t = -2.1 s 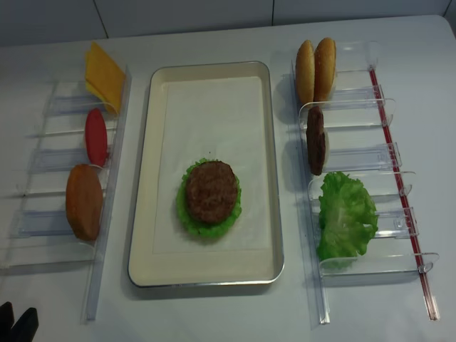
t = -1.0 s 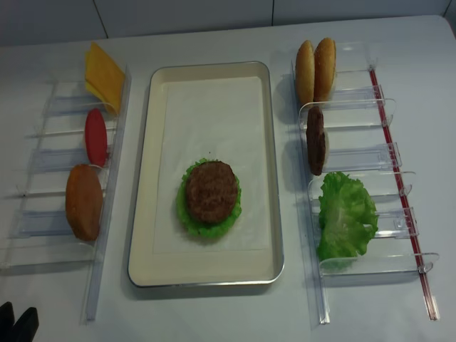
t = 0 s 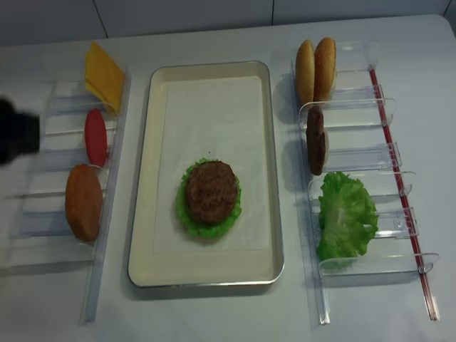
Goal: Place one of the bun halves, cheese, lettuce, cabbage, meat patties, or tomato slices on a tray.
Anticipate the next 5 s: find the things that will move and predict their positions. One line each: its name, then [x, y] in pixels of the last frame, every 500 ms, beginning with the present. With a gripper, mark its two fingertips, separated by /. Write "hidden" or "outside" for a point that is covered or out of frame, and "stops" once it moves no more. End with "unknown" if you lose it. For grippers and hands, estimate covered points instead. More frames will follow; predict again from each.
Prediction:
black gripper: [10, 151]/[30, 150] [44, 56]/[70, 55] [68, 48]/[90, 47] [76, 65]/[97, 63] [83, 73]/[102, 71] [85, 73]/[100, 71] [84, 63]/[99, 61] [84, 57]/[99, 54] [84, 58]/[100, 55] [85, 60]/[100, 56] [86, 63]/[102, 60]

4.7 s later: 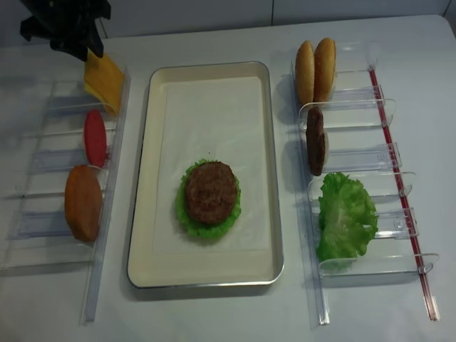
orange cheese slice: [105, 78] [105, 80] [104, 73] [101, 51] [96, 25] [99, 55] [146, 117] [183, 147] [203, 162] [218, 174] [216, 179]
black gripper: [85, 60]/[100, 56] [86, 66]/[103, 63] [87, 60]/[102, 58] [87, 35]/[97, 35] [82, 9]/[89, 9] [87, 41]/[93, 38] [134, 104]/[139, 100] [171, 135]/[175, 132] [192, 151]/[197, 148] [207, 164]/[211, 161] [203, 171]/[208, 168]

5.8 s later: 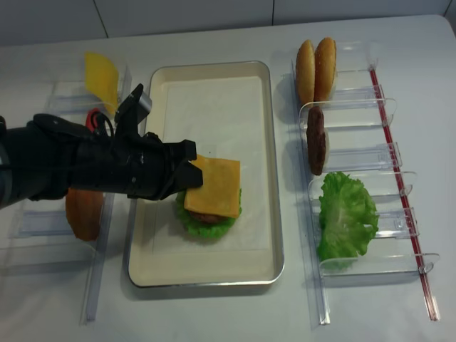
black gripper: [198, 181]/[202, 178] [197, 182]/[204, 178] [197, 182]/[205, 177] [196, 182]/[205, 177] [194, 182]/[205, 177] [194, 182]/[204, 177] [190, 178]/[200, 172] [178, 170]/[189, 160] [130, 152]/[143, 146] [72, 131]/[89, 131] [7, 218]/[26, 222]

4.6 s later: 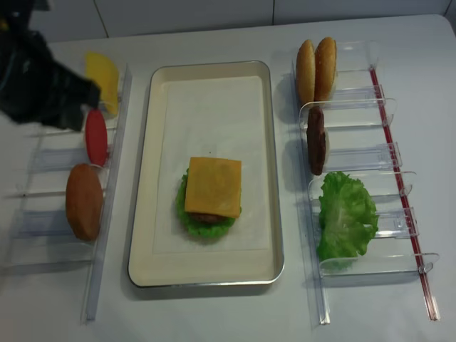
black gripper: [61, 127]/[78, 128] [6, 227]/[23, 232] [0, 274]/[9, 278] [2, 318]/[22, 324] [5, 308]/[25, 314] [1, 306]/[21, 310] [0, 304]/[17, 308] [0, 302]/[13, 306] stops

